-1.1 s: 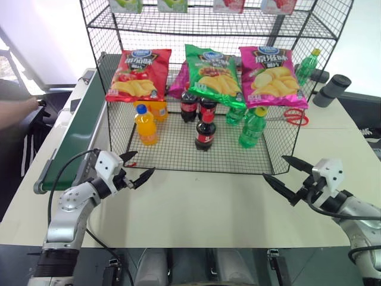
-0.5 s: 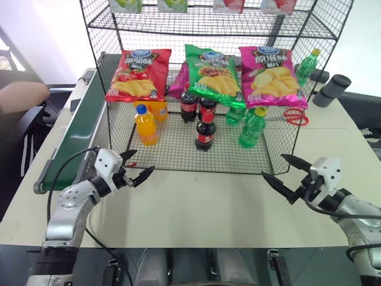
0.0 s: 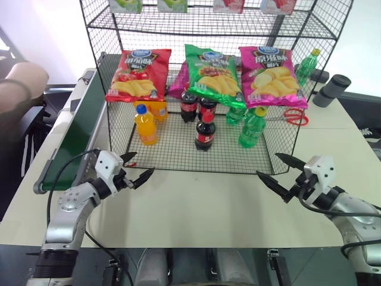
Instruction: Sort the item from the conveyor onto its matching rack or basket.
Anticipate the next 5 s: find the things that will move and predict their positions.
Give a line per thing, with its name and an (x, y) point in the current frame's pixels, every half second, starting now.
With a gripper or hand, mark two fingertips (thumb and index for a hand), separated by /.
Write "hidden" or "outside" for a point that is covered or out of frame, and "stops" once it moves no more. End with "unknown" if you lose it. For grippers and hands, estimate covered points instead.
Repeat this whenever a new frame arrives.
cola bottle with red cap: (205, 132) (205, 132) (203, 134) (163, 130) (45, 77) (92, 41) (96, 48) (94, 58) (92, 68) (83, 82) (75, 99)
left gripper: (138, 152)/(155, 168) (139, 152)/(157, 167) (140, 152)/(158, 167) (141, 153)/(158, 169) (141, 153)/(158, 168) (134, 150)/(153, 162) (107, 146)/(130, 153) (80, 145)/(106, 147) (52, 144)/(82, 140) (55, 143)/(83, 139) (49, 147)/(78, 142)
right gripper: (275, 154)/(256, 171) (271, 152)/(252, 169) (271, 153)/(252, 171) (269, 155)/(250, 173) (265, 152)/(246, 170) (258, 152)/(240, 169) (243, 150)/(227, 170) (227, 150)/(212, 171) (210, 149)/(196, 172) (208, 151)/(194, 174) (206, 153)/(192, 175)
human hand: outside (188, 136)/(199, 141) (201, 130)/(218, 132) (149, 116)/(161, 115) (19, 44)/(32, 47) (77, 26)/(87, 23) outside outside outside outside outside

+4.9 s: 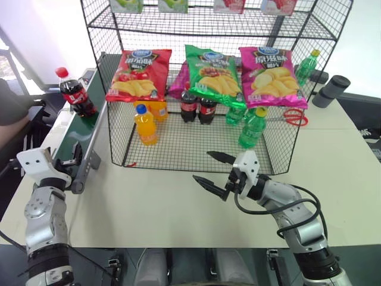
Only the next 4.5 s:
cola bottle with red cap: (77, 95) (67, 114) (55, 134) (71, 147) (127, 149) (175, 152) (188, 149) (204, 142) (200, 138) (196, 135)
left gripper: (49, 147)/(78, 141) (49, 148)/(79, 144) (48, 147)/(76, 144) (69, 148)/(93, 149) (126, 152)/(146, 162) (174, 156)/(188, 174) (180, 155)/(192, 177) (171, 156)/(183, 178) (160, 155)/(175, 174) (148, 154)/(166, 170)
right gripper: (206, 153)/(192, 175) (206, 153)/(192, 175) (205, 153)/(190, 176) (202, 152)/(188, 176) (198, 148)/(186, 174) (195, 143)/(182, 168) (198, 141)/(184, 161) (206, 135)/(190, 148) (203, 130)/(187, 140) (201, 126)/(183, 132)

